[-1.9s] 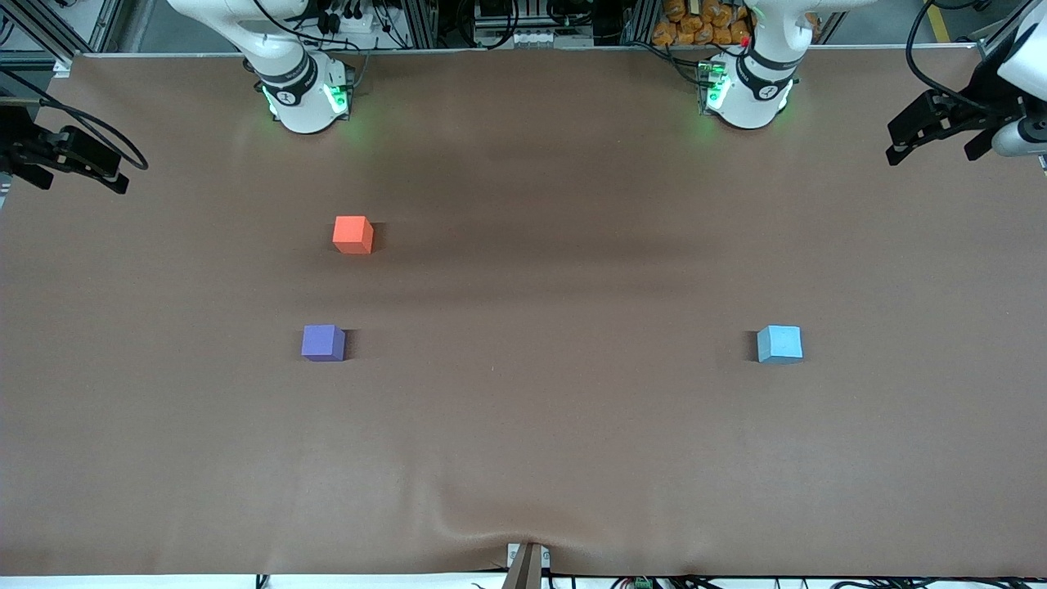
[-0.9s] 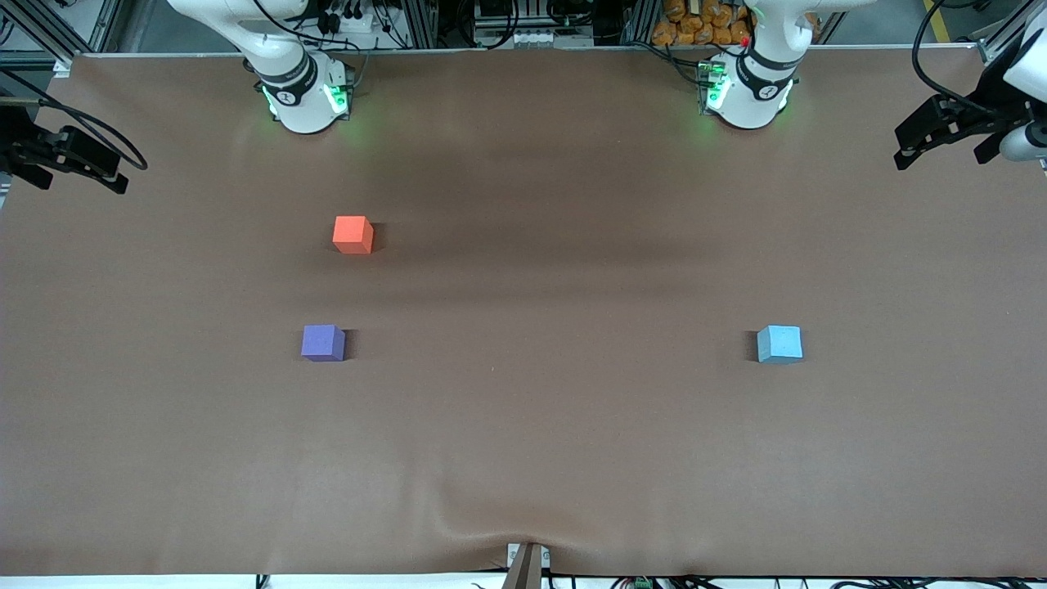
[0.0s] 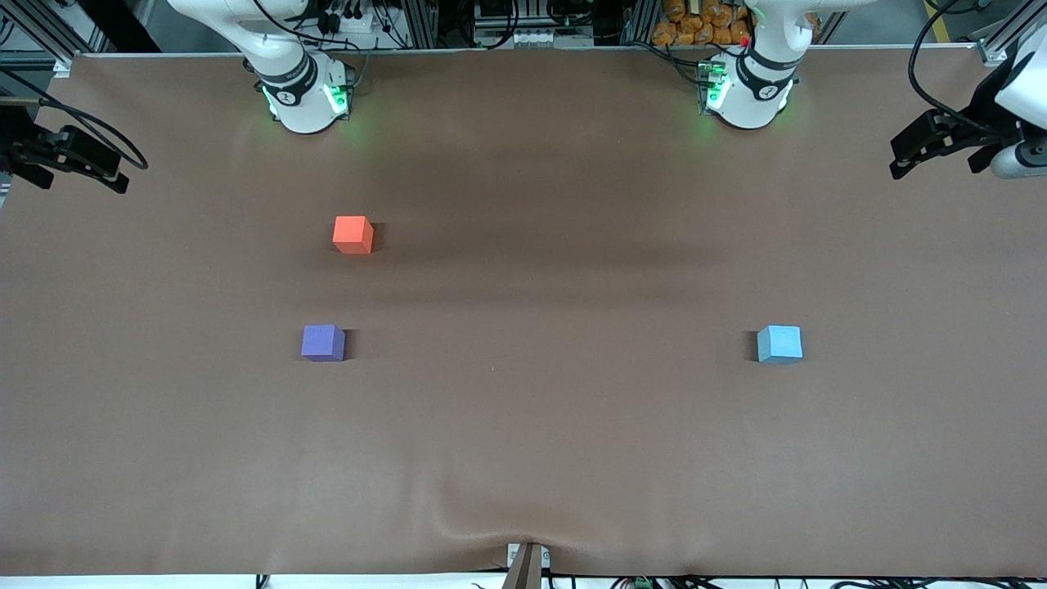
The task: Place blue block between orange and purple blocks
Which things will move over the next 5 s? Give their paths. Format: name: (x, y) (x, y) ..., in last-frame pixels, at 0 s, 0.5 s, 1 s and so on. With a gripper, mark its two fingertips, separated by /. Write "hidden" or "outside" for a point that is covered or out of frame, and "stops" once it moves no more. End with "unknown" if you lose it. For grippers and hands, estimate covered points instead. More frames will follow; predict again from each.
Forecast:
blue block: (780, 344) (780, 344) (780, 344) (780, 344) (780, 344) (780, 344) (780, 344) (778, 346) (759, 349) (679, 348) (566, 329)
robot's left gripper: (896, 174)/(967, 167) (892, 179)/(962, 172) (875, 216)/(940, 208) (819, 278)/(872, 273) (781, 321)/(827, 317) (766, 341)/(809, 337) (759, 345)/(801, 341) (760, 346)/(792, 343) (750, 347)/(774, 346) (675, 351)/(698, 349) (551, 323)/(576, 322)

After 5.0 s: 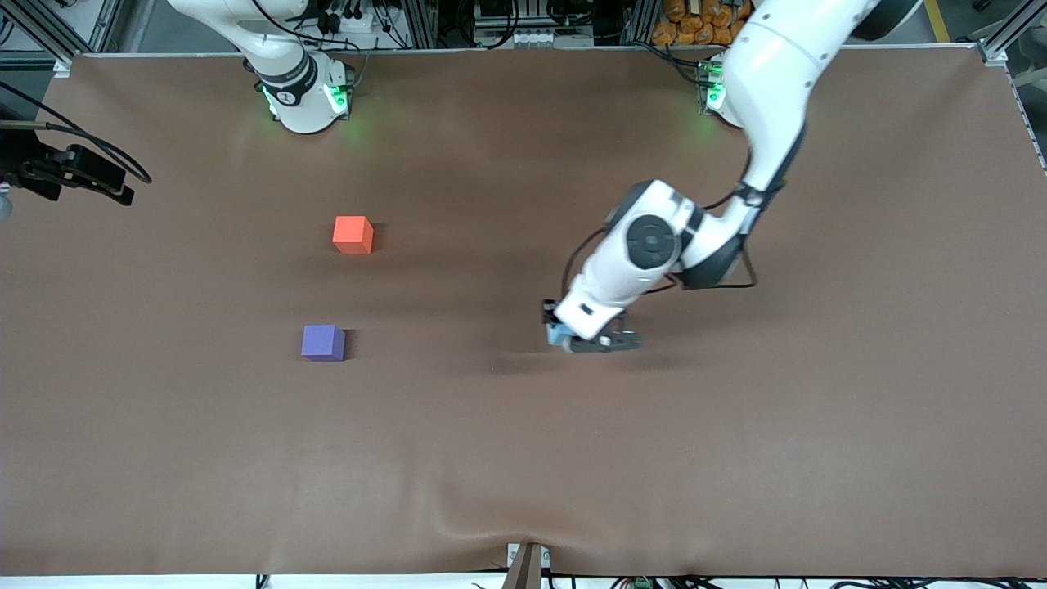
blue block: (566, 329) hidden hidden hidden (455, 294) stops
robot's left gripper: (551, 323)/(576, 322) (480, 309)/(505, 308) (447, 291)/(470, 291) (442, 291)/(467, 292) (418, 287)/(462, 291) (551, 329)/(605, 316) (742, 277)/(802, 259) (855, 237)/(917, 221) (887, 218)/(951, 205) (893, 208)/(958, 196) (889, 208)/(954, 197)
robot's right gripper: (61, 194)/(128, 199) (68, 203)/(134, 208) (89, 221)/(152, 225) (102, 221)/(163, 224) (110, 224)/(170, 227) (149, 229)/(204, 230) (266, 247)/(318, 252) (369, 281)/(417, 284) (415, 292)/(459, 292) (428, 291)/(470, 288) (433, 292)/(474, 288)

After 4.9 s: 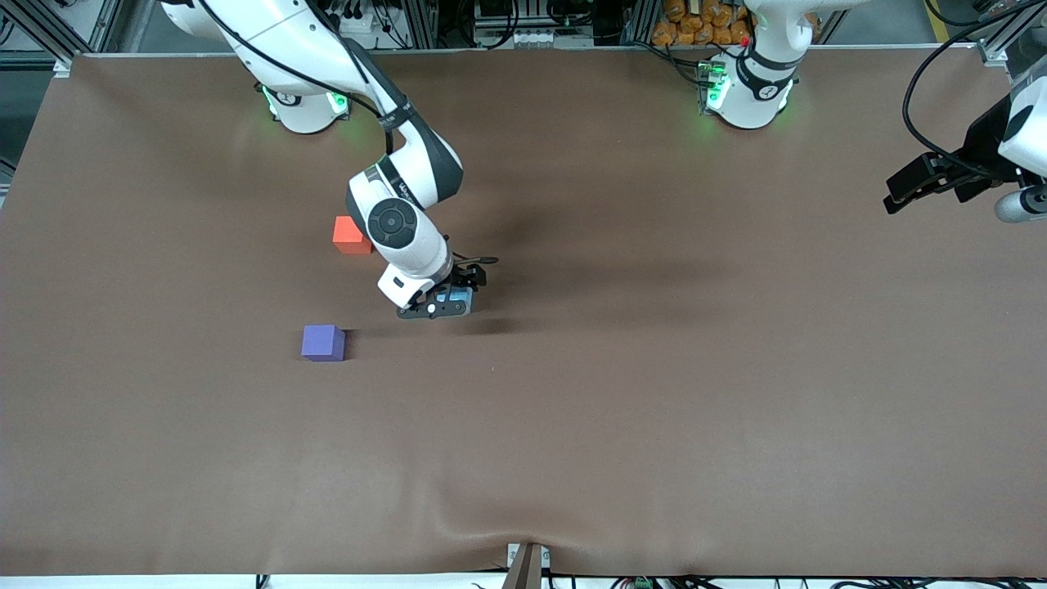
blue block: (455, 294) (455, 294) (394, 288) (326, 275) (326, 281) (331, 286) stops
robot's right gripper: (431, 291)/(473, 288) (441, 292)/(468, 291) (374, 280)/(401, 279) (313, 270)/(337, 268) (314, 276)/(338, 275) (321, 281)/(344, 280) (326, 283)/(349, 283) (311, 279)/(352, 280) (218, 292)/(271, 293) (100, 265)/(161, 270) (73, 212)/(139, 219)

